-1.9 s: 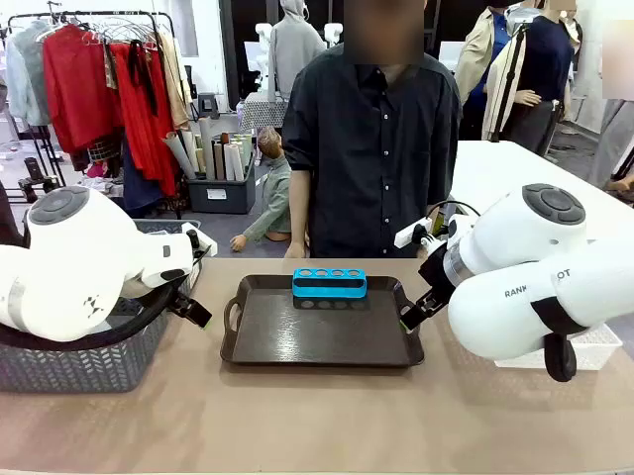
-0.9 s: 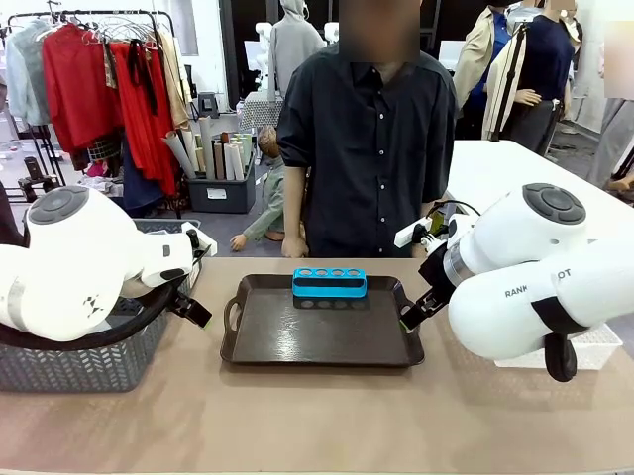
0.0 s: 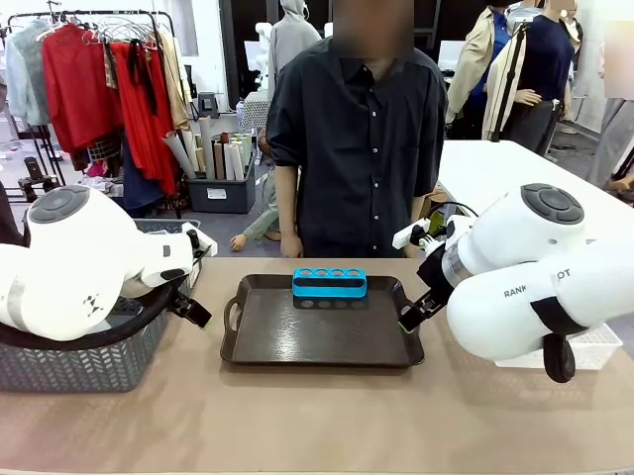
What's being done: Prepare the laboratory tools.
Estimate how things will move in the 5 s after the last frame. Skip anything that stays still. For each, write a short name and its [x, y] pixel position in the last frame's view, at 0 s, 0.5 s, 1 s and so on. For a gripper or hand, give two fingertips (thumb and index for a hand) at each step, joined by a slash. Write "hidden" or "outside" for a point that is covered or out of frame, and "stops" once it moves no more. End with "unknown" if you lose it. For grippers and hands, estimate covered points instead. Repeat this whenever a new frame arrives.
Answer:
blue-capped test tube of yellow liquid: hidden hidden [499, 298] [499, 298] [499, 298] [499, 298] [499, 298] [499, 298] [498, 298] [496, 288] [484, 235]
hand on the left: [300, 256]/[292, 264] [295, 257]/[287, 265] [292, 259]/[283, 267] [290, 261]/[281, 269] [290, 263]/[281, 270] [292, 264]/[283, 272] [292, 263]/[284, 271] [294, 261]/[285, 269] [294, 255]/[287, 262] [295, 253]/[286, 260] [292, 258]/[283, 265]
hand on the right: [404, 261]/[411, 270] [402, 260]/[409, 269] [399, 261]/[406, 270] [398, 262]/[405, 271] [400, 264]/[407, 272] [405, 264]/[412, 273] [426, 260]/[435, 269] [466, 242]/[476, 246] [489, 274]/[508, 278] [488, 288]/[510, 295] [477, 224]/[496, 227]
robot's left gripper: [206, 325]/[175, 305] [226, 328]/[196, 307] [228, 286]/[205, 269] [224, 240]/[201, 222] [226, 216]/[202, 201] [224, 211]/[200, 196] [224, 211]/[200, 196] [224, 211]/[200, 196] [204, 207]/[176, 192] [149, 202]/[115, 191] [138, 212]/[102, 204]
robot's right gripper: [433, 304]/[402, 327] [421, 308]/[391, 331] [420, 265]/[392, 284] [432, 222]/[405, 235] [447, 193]/[420, 205] [450, 185]/[424, 197] stops

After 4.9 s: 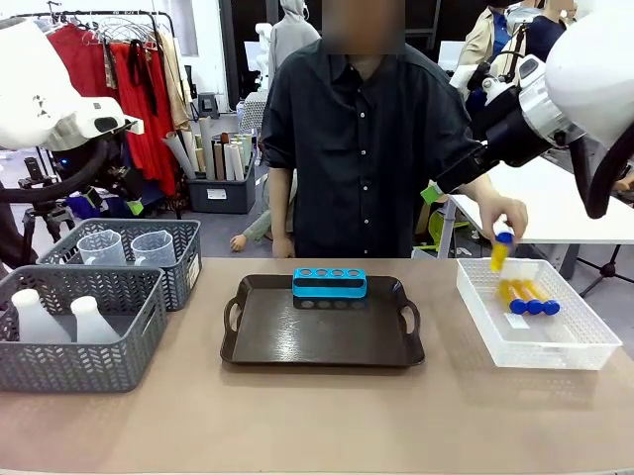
clear plastic measuring cup: [104, 257] [104, 257] [104, 257] [104, 257] [104, 257] [104, 257] [104, 257] [104, 257] [104, 255] [105, 253] [107, 241]
blue-capped test tube of yellow liquid: [500, 250] [420, 174] [364, 101] [346, 42] [342, 18] [344, 82] [349, 168] [354, 254] [354, 261] [354, 268] [354, 273]
hand on the left: [292, 257]/[283, 264] [292, 259]/[283, 267] [292, 261]/[283, 269] [292, 263]/[283, 271] [291, 263]/[282, 271] [294, 261]/[285, 268] [296, 258]/[288, 265] [299, 254]/[291, 261] [301, 255]/[293, 262] stops
hand on the right: [491, 238]/[513, 243] [420, 164]/[425, 159] [369, 87]/[363, 77] [353, 23]/[344, 13] outside outside outside [357, 237]/[349, 233] [376, 246]/[374, 246] [396, 255]/[399, 259] [411, 261]/[419, 269]
robot's left gripper: [138, 212]/[101, 205] [138, 210]/[102, 202] [128, 208]/[88, 204] [123, 218]/[83, 217] [109, 234]/[69, 233] [108, 251]/[67, 250] [113, 260]/[74, 258] [114, 266]/[76, 264] [110, 266]/[80, 264] [100, 268]/[89, 267] [98, 259]/[91, 258]

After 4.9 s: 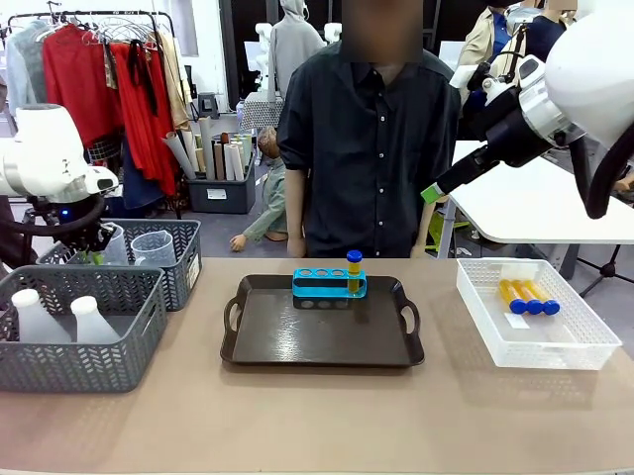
clear plastic measuring cup: [105, 251] [114, 201] [130, 160] [148, 143] [164, 142] [199, 137] [233, 132] [272, 140] [299, 166] [317, 195] [328, 225]
blue-capped test tube of yellow liquid: [512, 297] [512, 297] [512, 297] [511, 297] [489, 264] [437, 181] [385, 99] [347, 26] [348, 12] [346, 46] [336, 132]
hand on the left: [305, 257]/[297, 264] [301, 256]/[293, 263] [298, 254]/[290, 261] [298, 251]/[290, 258] [298, 252]/[289, 259] [296, 255]/[287, 263] [294, 259]/[285, 267] stops
hand on the right: [411, 262]/[419, 270] [411, 257]/[421, 265] [444, 259]/[459, 262] [496, 280]/[518, 281] [483, 264]/[502, 268] [436, 175]/[445, 170] [389, 86]/[387, 72] outside outside outside [343, 114]/[334, 101]
robot's left gripper: [98, 262]/[92, 262] [99, 217]/[92, 216] [116, 171]/[110, 169] [135, 156]/[129, 154] [134, 158]/[128, 156] [148, 150]/[142, 148] [199, 136]/[195, 132] [243, 151]/[240, 146] [272, 176]/[270, 171] [290, 203]/[289, 199] [299, 233]/[298, 228]

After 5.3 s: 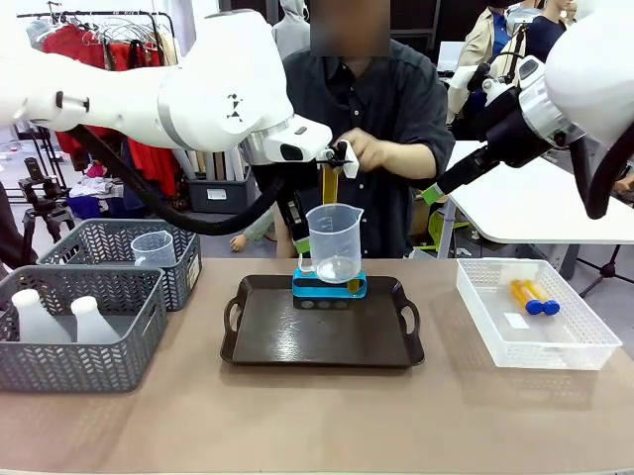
clear plastic measuring cup: [334, 242] [330, 241] [326, 237] [328, 241] [327, 255] [355, 283] [364, 294] [368, 300] [372, 306] stops
blue-capped test tube of yellow liquid: [331, 178] [338, 243] [338, 271] [337, 272] [337, 272] [337, 272] hidden hidden hidden hidden [337, 272]
blue-capped test tube of orange liquid: [525, 297] [525, 297] [525, 297] [525, 297] [525, 297] [525, 297] [524, 297] [524, 296] [523, 296] [501, 265] [443, 208]
hand on the right: [338, 160]/[330, 149] [343, 227]/[332, 225] [354, 252]/[349, 250] [403, 243]/[420, 250] [418, 259]/[424, 267] [413, 259]/[421, 267] [439, 269]/[452, 277] [473, 281]/[492, 289] [507, 293]/[532, 301] [495, 262]/[517, 268] [446, 193]/[460, 197]
robot's left gripper: [306, 250]/[305, 246] [301, 247]/[300, 243] [298, 244]/[297, 240] [300, 248]/[298, 244] [299, 261]/[298, 256] [331, 288]/[330, 283] [345, 305]/[344, 301] [348, 308]/[347, 304] [348, 311]/[346, 300] [348, 311]/[342, 287] [345, 299]/[338, 275]

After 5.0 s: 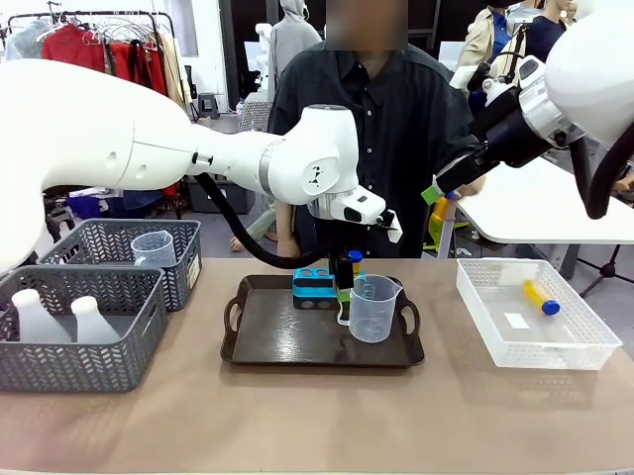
blue-capped test tube of orange liquid: [443, 208] [375, 128] [366, 61] [357, 10] [354, 3] hidden [335, 69] [321, 186] [322, 253] [322, 262] [322, 271]
hand on the left: [297, 257]/[289, 265] [298, 260]/[289, 268] [296, 261]/[287, 269] [294, 263]/[286, 271] [292, 263]/[283, 271] [290, 262]/[281, 270] [291, 260]/[282, 268] [295, 255]/[287, 262] [298, 253]/[290, 260] [303, 252]/[295, 259] [308, 250]/[300, 257]
hand on the right: [446, 193]/[460, 197] [377, 122]/[377, 103] [366, 50]/[365, 29] [366, 3]/[361, 0] outside outside [330, 54]/[330, 29] [319, 175]/[311, 163] [325, 239]/[314, 236] [366, 237]/[371, 241] [406, 236]/[429, 247]
robot's left gripper: [345, 299]/[338, 275] [346, 299]/[338, 275] [345, 293]/[337, 270] [320, 251]/[312, 234] [283, 191]/[276, 178] [248, 176]/[242, 162] [234, 168]/[227, 153] [235, 171]/[227, 154] [208, 171]/[196, 154] [144, 198]/[116, 183] [117, 262]/[79, 253]

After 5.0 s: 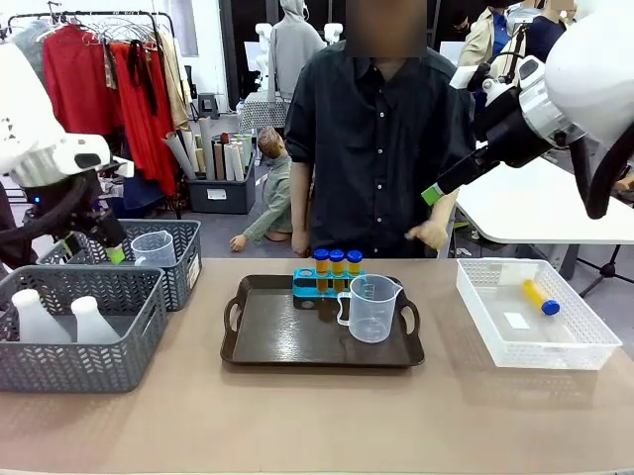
white conical flask: [96, 332] [96, 332] [96, 332] [97, 332] [99, 333] [101, 330] [104, 295] [122, 221] [163, 142] [208, 134] [211, 136]
blue-capped test tube of yellow liquid: [541, 297] [541, 297] [541, 297] [541, 297] [541, 297] [541, 297] [537, 297] [500, 270] [426, 202] [355, 136] [348, 38]
hand on the left: [308, 250]/[300, 257] [307, 252]/[299, 258] [306, 253]/[298, 259] [303, 253]/[295, 259] [297, 253]/[289, 259] [293, 252]/[285, 258] [291, 249]/[284, 256] [292, 248]/[285, 255] [294, 252]/[286, 259] [296, 256]/[288, 263] [294, 259]/[285, 266]
hand on the right: [406, 236]/[429, 247] [408, 244]/[425, 255] [411, 253]/[421, 262] [421, 257]/[429, 264] [443, 255]/[454, 260] [484, 262]/[500, 269] [521, 289]/[545, 298] [491, 268]/[512, 277] [417, 195]/[433, 194] [355, 138]/[360, 115] [340, 31]/[345, 5]
robot's left gripper: [117, 262]/[79, 253] [104, 289]/[61, 283] [104, 310]/[61, 305] [110, 320]/[70, 315] [103, 324]/[82, 321] [102, 322]/[84, 320] [101, 289]/[83, 286] [114, 192]/[98, 189] [153, 117]/[141, 113] [195, 109]/[186, 105] [199, 111]/[190, 107]

